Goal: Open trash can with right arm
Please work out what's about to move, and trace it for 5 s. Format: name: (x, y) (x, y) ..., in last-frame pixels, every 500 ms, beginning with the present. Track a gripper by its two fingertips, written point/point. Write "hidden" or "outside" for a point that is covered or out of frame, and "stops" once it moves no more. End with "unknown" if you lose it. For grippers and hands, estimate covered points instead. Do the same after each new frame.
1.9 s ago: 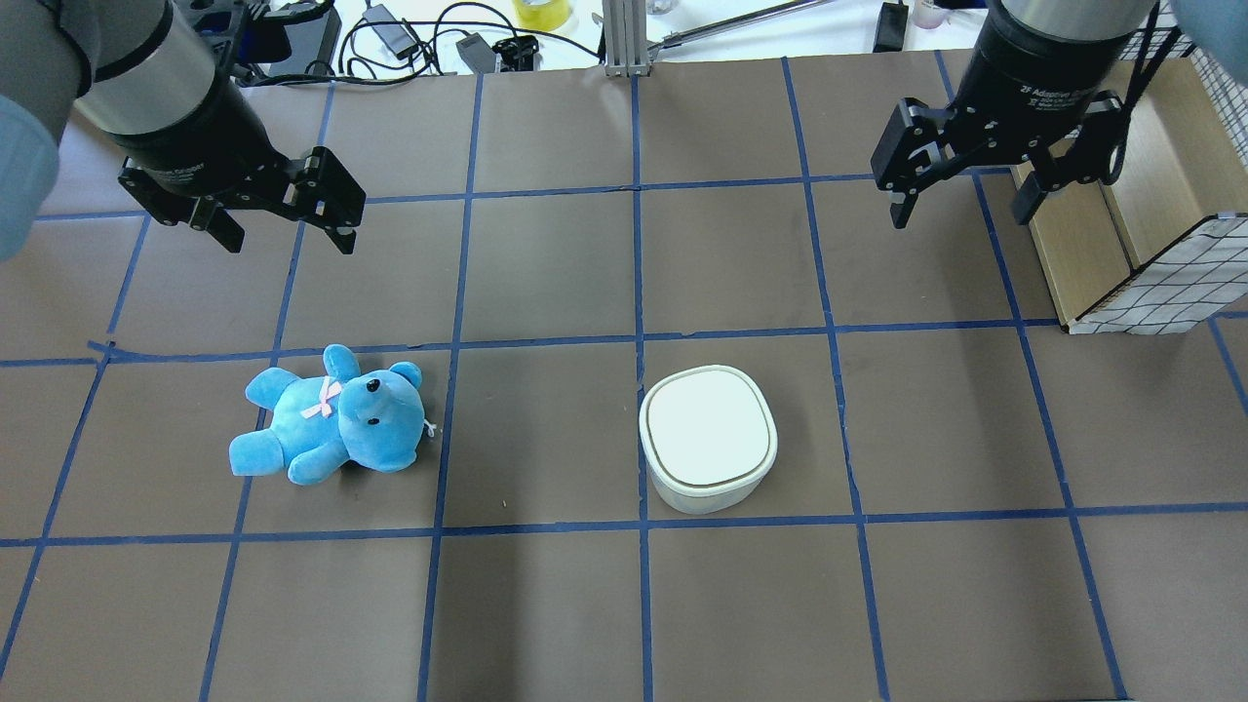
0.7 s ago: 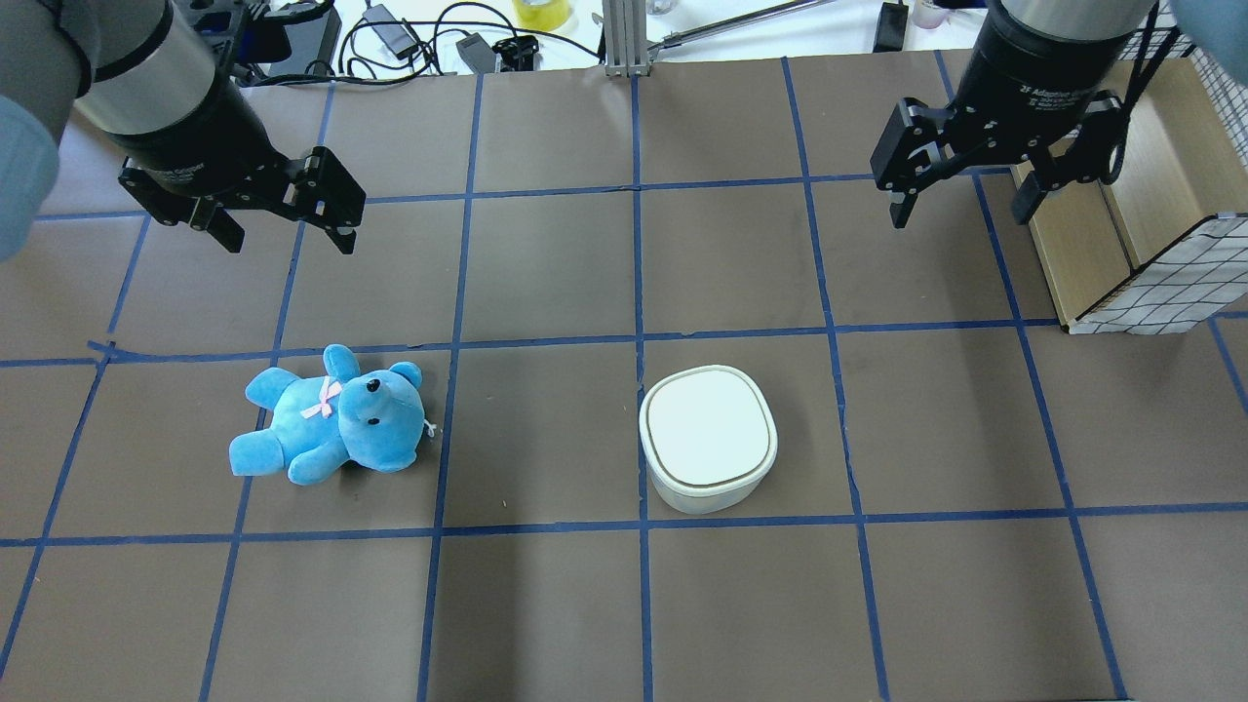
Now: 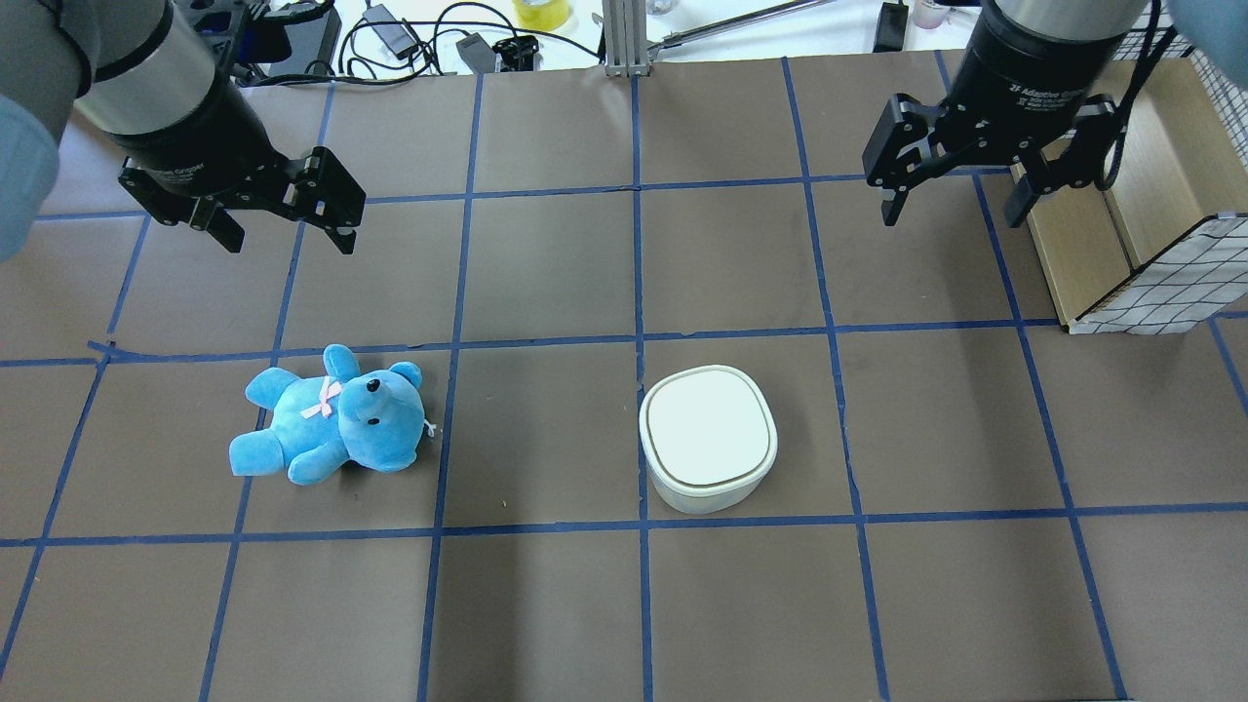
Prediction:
robot's right gripper: (893, 217)/(1006, 219) (853, 245)/(914, 249) (806, 282)/(807, 282) (755, 320)/(755, 320) (741, 351)/(742, 351) (737, 367)/(738, 367) (742, 401)/(743, 401) (721, 419)/(722, 419) (719, 425)/(719, 425) (725, 430)/(725, 430) (732, 430)/(732, 430)

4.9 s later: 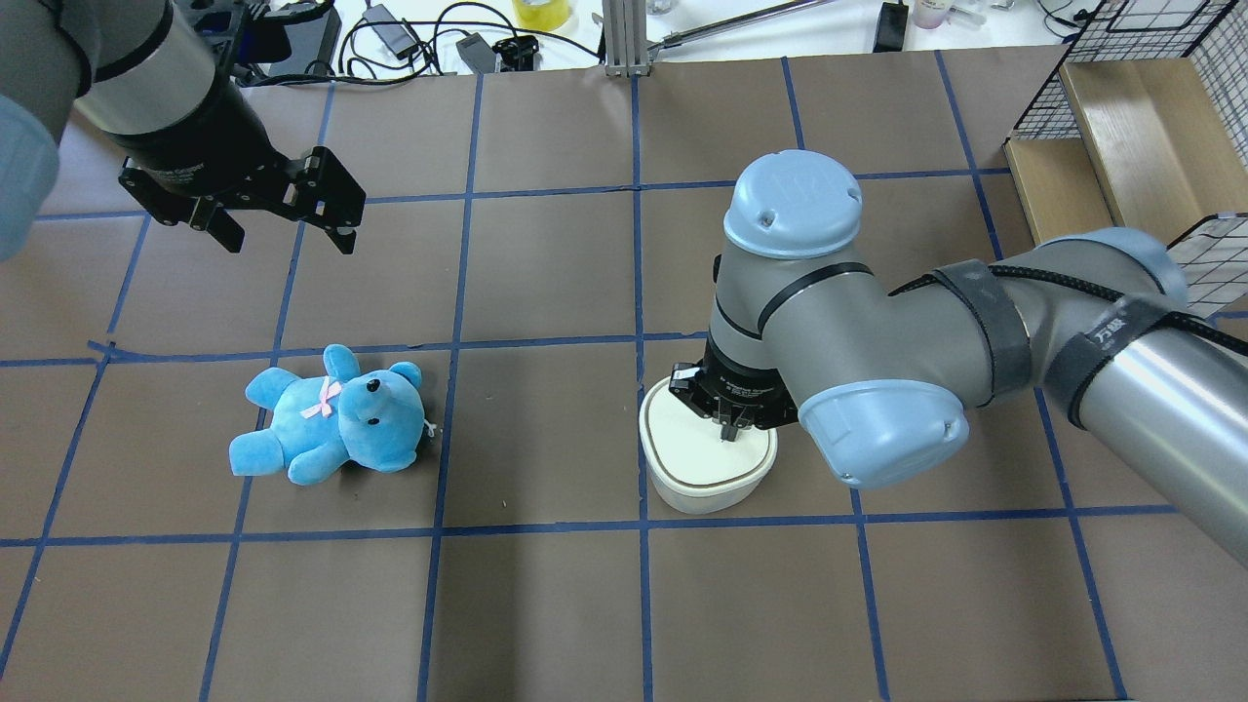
robot's right gripper: (731, 430)/(731, 430) (734, 430)/(734, 430) (736, 424)/(736, 424) (735, 404)/(735, 404) (741, 370)/(742, 370) (769, 309)/(770, 309) (836, 245)/(847, 245) (901, 187)/(991, 175) (871, 178)/(974, 165) (878, 177)/(981, 163) (895, 173)/(1003, 163)

